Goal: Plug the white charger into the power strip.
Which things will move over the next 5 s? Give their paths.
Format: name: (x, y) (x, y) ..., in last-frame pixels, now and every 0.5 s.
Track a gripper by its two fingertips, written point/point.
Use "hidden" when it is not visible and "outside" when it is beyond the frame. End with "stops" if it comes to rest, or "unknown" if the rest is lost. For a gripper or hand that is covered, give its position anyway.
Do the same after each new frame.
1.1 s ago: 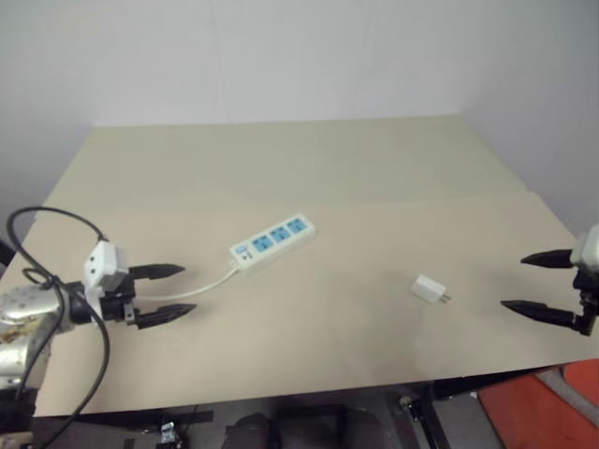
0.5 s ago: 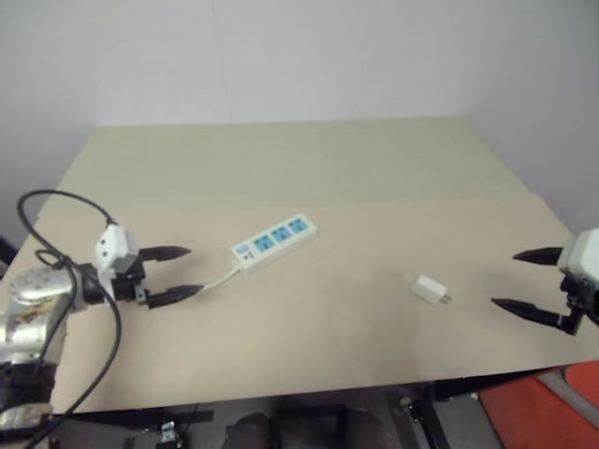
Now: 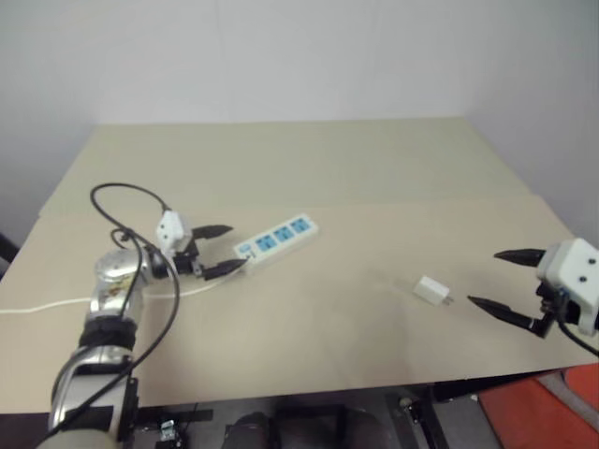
white power strip with blue sockets: (274, 242) (276, 242) (278, 241) (282, 242) (295, 254) (306, 259) (309, 258) (310, 259) (309, 263) (307, 272) (305, 282)
white charger: (431, 290) (432, 291) (435, 292) (435, 292) (435, 292) (435, 292) (435, 292) (435, 292) (429, 286) (397, 257) (366, 227)
left gripper: (234, 227)/(248, 259) (243, 232)/(257, 260) (249, 236)/(264, 261) (253, 238)/(267, 261) (265, 246)/(276, 272) (275, 250)/(285, 279) (278, 250)/(288, 279) (279, 251)/(289, 280) (278, 254)/(288, 284) (276, 261)/(284, 292) (273, 268)/(279, 300)
right gripper: (493, 255)/(467, 297) (490, 257)/(464, 298) (490, 259)/(462, 298) (491, 259)/(462, 298) (477, 244)/(450, 282) (456, 241)/(433, 274) (440, 255)/(421, 284) (435, 263)/(417, 292) (429, 261)/(412, 288) (401, 235)/(387, 259) (373, 210)/(362, 229)

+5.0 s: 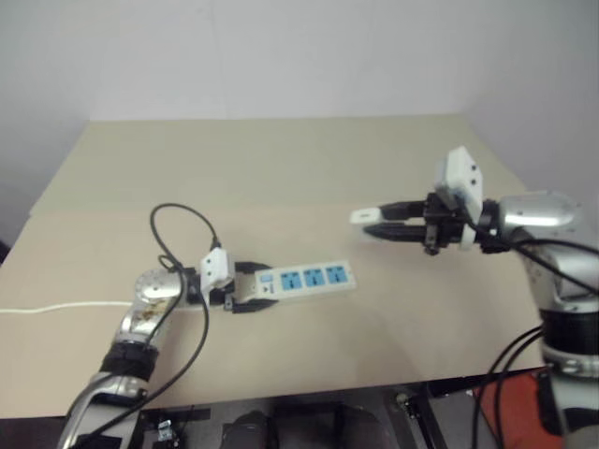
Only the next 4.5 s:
white power strip with blue sockets: (305, 282) (308, 294) (309, 302) stops
white charger: (366, 227) (307, 250) (287, 284) (291, 286) (299, 288) stops
left gripper: (273, 268)/(279, 300) (277, 277)/(281, 312) (275, 284)/(280, 320) (277, 286)/(281, 321) (279, 287)/(283, 322) (277, 287)/(281, 322) (276, 287)/(280, 322) (279, 287)/(283, 323) (269, 281)/(273, 323) (204, 266)/(205, 314)
right gripper: (373, 210)/(362, 229) (313, 237)/(303, 253) (291, 271)/(285, 288) (294, 272)/(289, 290) (299, 276)/(295, 294) (297, 276)/(292, 295) (298, 276)/(295, 300) (314, 273)/(319, 313) (352, 260)/(355, 302) (409, 269)/(410, 311)

